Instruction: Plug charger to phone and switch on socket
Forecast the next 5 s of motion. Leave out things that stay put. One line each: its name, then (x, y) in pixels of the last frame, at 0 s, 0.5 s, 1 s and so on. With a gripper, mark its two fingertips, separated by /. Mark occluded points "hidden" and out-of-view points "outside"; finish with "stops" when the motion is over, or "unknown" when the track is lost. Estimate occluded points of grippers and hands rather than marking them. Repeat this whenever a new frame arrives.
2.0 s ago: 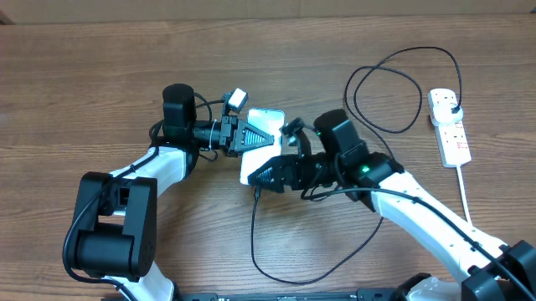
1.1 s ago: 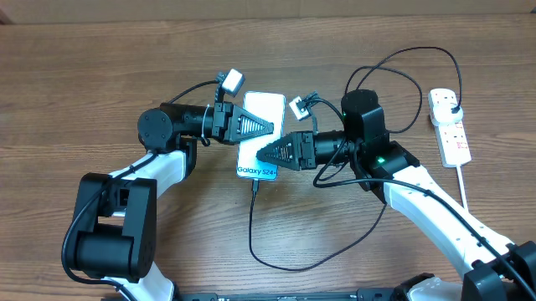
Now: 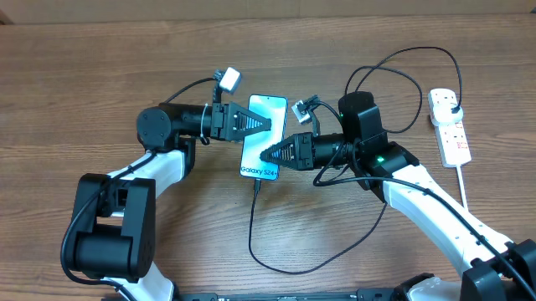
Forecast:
Galaxy smartphone with blue screen: (264, 137) (280, 147) (290, 155) (291, 155) (291, 155) (285, 158) (272, 165) (271, 168) (271, 171) stops
black charging cable: (371, 134) (377, 136) (384, 140) stops
robot's left gripper: (270, 127)/(268, 125) (234, 109)/(232, 111) (230, 105)/(228, 112) stops
robot's right gripper: (266, 156)/(266, 156) (282, 165)/(282, 165) (290, 171)/(290, 171) (291, 171)/(291, 171) (291, 171)/(291, 171) (283, 175)/(283, 175) (274, 181)/(274, 181) (272, 184)/(272, 184) (272, 188)/(272, 188) (272, 187)/(272, 187) (267, 187)/(267, 187)

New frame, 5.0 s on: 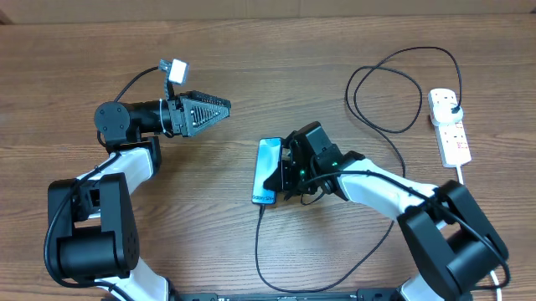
robot's right gripper: (268, 186)/(268, 186) (265, 188)/(265, 188) (265, 188)/(268, 188) (267, 186)/(271, 187) (267, 186)/(273, 187) (268, 185)/(274, 186) (266, 184)/(276, 186) (263, 183)/(276, 185) (263, 180)/(276, 181) stops

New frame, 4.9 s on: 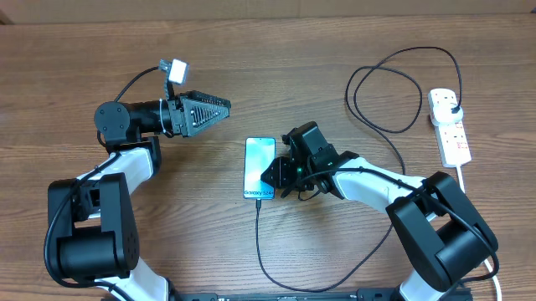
robot's right gripper: (265, 178)/(276, 180) (281, 174)/(293, 177) (284, 171)/(299, 175) (284, 170)/(300, 175) (280, 169)/(301, 175) (287, 171)/(300, 175) (296, 175)/(296, 175) (296, 175)/(296, 175) (297, 177)/(297, 177) (298, 178)/(298, 178) (306, 173)/(307, 174)

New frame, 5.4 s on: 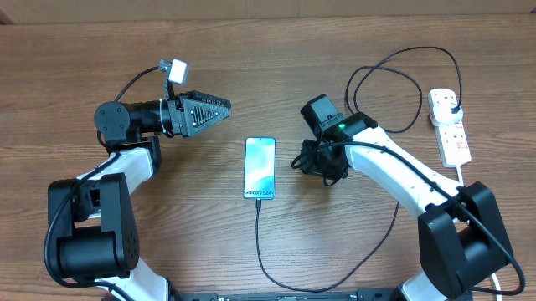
robot's right gripper: (308, 169)/(319, 171) (300, 171)/(337, 178) (309, 161)/(348, 170) (324, 131)/(366, 142) (374, 123)/(414, 142) (423, 126)/(458, 154) (430, 134)/(464, 163) stops

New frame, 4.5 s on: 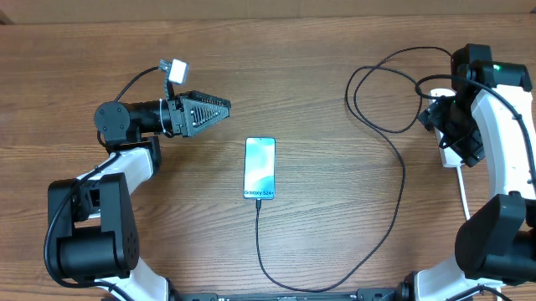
robot's right gripper: (432, 131)/(465, 160) (432, 130)/(465, 160) (432, 130)/(465, 160) (446, 129)/(477, 161) (471, 120)/(497, 156) (462, 117)/(485, 151) (461, 119)/(481, 152) (468, 122)/(484, 156) stops

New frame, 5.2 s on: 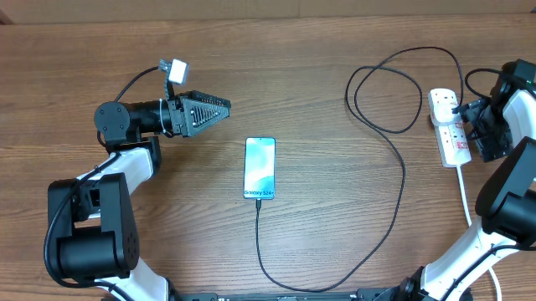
robot's right gripper: (467, 122)/(485, 155) (469, 126)/(487, 159) (474, 130)/(492, 163) (467, 125)/(487, 157) (464, 126)/(483, 158) (464, 125)/(484, 157) (464, 126)/(484, 159) (464, 125)/(484, 157) stops

